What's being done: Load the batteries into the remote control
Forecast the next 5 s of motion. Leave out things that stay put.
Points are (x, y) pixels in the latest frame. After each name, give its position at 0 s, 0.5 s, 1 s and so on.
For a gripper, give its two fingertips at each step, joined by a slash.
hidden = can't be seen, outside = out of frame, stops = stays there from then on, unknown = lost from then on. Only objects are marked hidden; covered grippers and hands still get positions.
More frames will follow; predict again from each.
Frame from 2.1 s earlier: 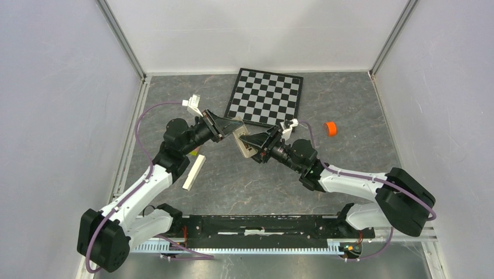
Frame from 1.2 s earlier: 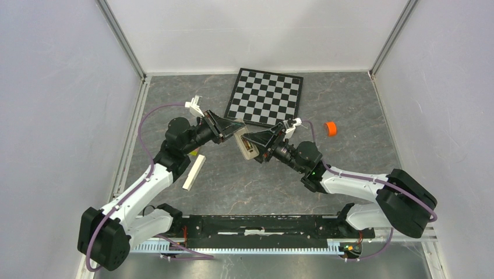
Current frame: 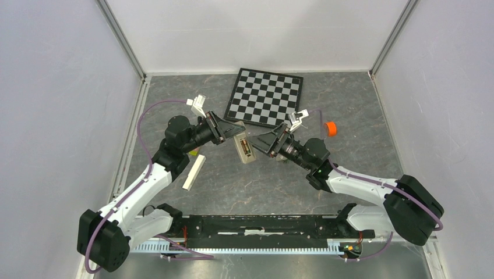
beige remote control: (243, 144) (242, 149) (242, 152) (239, 153) (233, 156) stops
black and gold battery: (245, 146) (244, 155) (244, 157) (242, 157) (236, 158) stops
robot's left gripper: (243, 129)/(244, 127) (244, 135)/(246, 135) (245, 137)/(247, 137) (240, 139)/(242, 139) (234, 139)/(237, 139) stops
robot's right gripper: (246, 139)/(249, 142) (242, 152)/(245, 147) (244, 152)/(246, 148) (250, 153)/(259, 144) (284, 153)/(296, 150) (287, 155)/(295, 154) (279, 154)/(282, 153) (287, 152)/(294, 150) (298, 154)/(306, 151) stops

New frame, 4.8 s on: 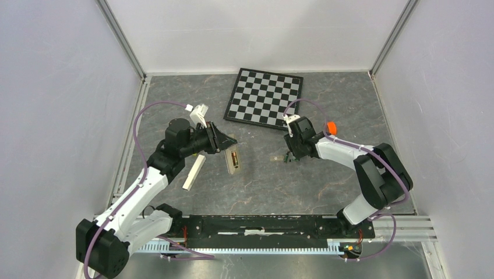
robot's right gripper: (295, 153)/(302, 150) (295, 155)/(301, 152) (294, 158)/(302, 152) (291, 160)/(297, 153) (289, 158)/(295, 151) (295, 150)/(307, 150) (292, 154)/(302, 156) (291, 155)/(301, 158) (295, 156)/(296, 157) stops

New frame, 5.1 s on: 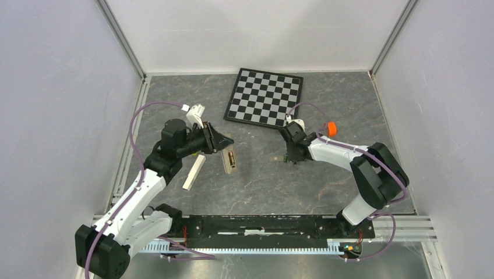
beige remote control: (228, 156) (232, 158) (237, 156) (243, 153) (250, 151) (252, 149) (252, 149) (252, 148) (252, 146) (248, 138) (248, 133)
black and gold battery: (232, 159) (235, 160) (240, 157) (246, 155) (253, 152) (255, 151) (255, 150) (255, 150) (255, 147) (251, 138) (251, 134)
green battery: (292, 159) (288, 157) (274, 153) (267, 153) (260, 154) (255, 154) (254, 153) (255, 152) (254, 148) (249, 140) (249, 135)
robot's left gripper: (230, 140)/(233, 140) (233, 143)/(236, 142) (237, 139)/(239, 137) (249, 136)/(252, 135) (252, 135)/(254, 134) (251, 134)/(254, 133) (251, 134)/(253, 133) (249, 134)/(251, 132) (246, 130)/(246, 128) (243, 124)/(242, 120) (244, 120)/(243, 117)
robot's right gripper: (294, 158)/(295, 158) (290, 157)/(290, 157) (269, 150)/(270, 149) (261, 153)/(262, 153) (258, 153)/(259, 153) (255, 152)/(256, 151) (253, 151)/(257, 149) (253, 146)/(259, 144) (257, 144)/(267, 138) (262, 137)/(264, 132) (256, 134)/(257, 133)

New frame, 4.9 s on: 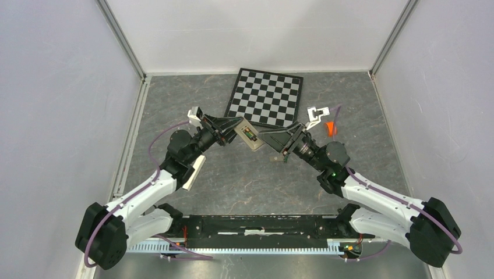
beige remote control: (248, 133) (247, 131) (245, 129) (245, 134) (245, 142) (244, 144) (247, 145) (252, 154) (259, 182) stops
black and gold battery: (251, 134) (250, 132) (249, 130) (248, 137) (248, 146) hidden hidden hidden hidden hidden hidden
green battery: (249, 135) (248, 133) (247, 131) (246, 139) (246, 148) hidden hidden hidden hidden hidden hidden
robot's left gripper: (244, 121)/(243, 117) (244, 120)/(243, 117) (242, 116)/(241, 113) (243, 115)/(243, 113) (246, 126)/(247, 126) (242, 130)/(244, 129) (241, 131)/(243, 130) (212, 141)/(226, 132) (206, 146)/(220, 135) stops
robot's right gripper: (257, 134)/(259, 132) (253, 134)/(254, 134) (251, 133)/(252, 134) (249, 135)/(252, 135) (252, 145)/(260, 141) (235, 147)/(251, 134) (239, 150)/(249, 143) (254, 164)/(262, 154) (263, 188)/(265, 177) stops

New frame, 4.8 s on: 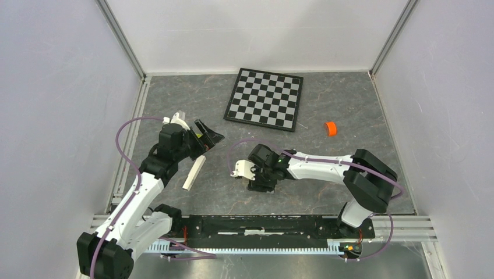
small beige battery cover: hidden (279, 159) hidden hidden hidden (269, 155) (263, 152) (262, 153) (259, 139) (255, 125) (249, 119)
robot's left gripper: (208, 146)/(222, 136) (207, 147)/(221, 137) (212, 143)/(224, 136) (214, 144)/(225, 137) (218, 144)/(227, 139) (240, 160)/(249, 155) (253, 160)/(260, 156) (258, 157)/(258, 157) (258, 140)/(258, 140) (252, 124)/(252, 124) (250, 119)/(250, 119)
robot's right gripper: (264, 190)/(265, 175) (268, 156)/(275, 148) (280, 156)/(285, 154) (282, 156)/(284, 155) (282, 155)/(282, 155) (272, 149)/(272, 149) (266, 148)/(266, 148) (264, 151)/(264, 151) (268, 139)/(281, 138) (258, 116)/(266, 123) (250, 114)/(253, 120)

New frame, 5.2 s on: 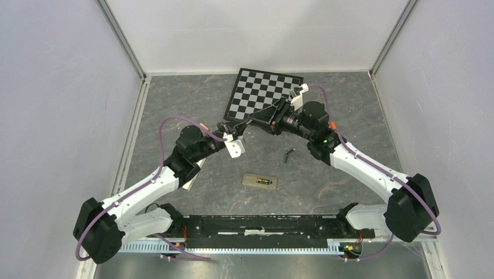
small beige battery cover: (249, 119) (252, 120) (253, 121) (266, 115) (269, 111) (268, 113) (259, 144) (259, 153) stops
robot's left gripper: (250, 120)/(250, 120) (249, 123)/(250, 125) (247, 118)/(257, 137) (247, 113)/(261, 119) (264, 121)/(267, 117) (265, 119)/(265, 119) (254, 147)/(254, 147) (254, 157)/(254, 157) (255, 158)/(255, 158) (254, 159)/(254, 159) (250, 156)/(256, 156)
robot's right gripper: (250, 116)/(251, 119) (251, 121)/(251, 121) (255, 120)/(255, 120) (267, 115)/(267, 115) (269, 112)/(269, 112) (268, 114)/(268, 115) (268, 141)/(275, 134) (267, 154)/(271, 148) (264, 155)/(265, 151) stops

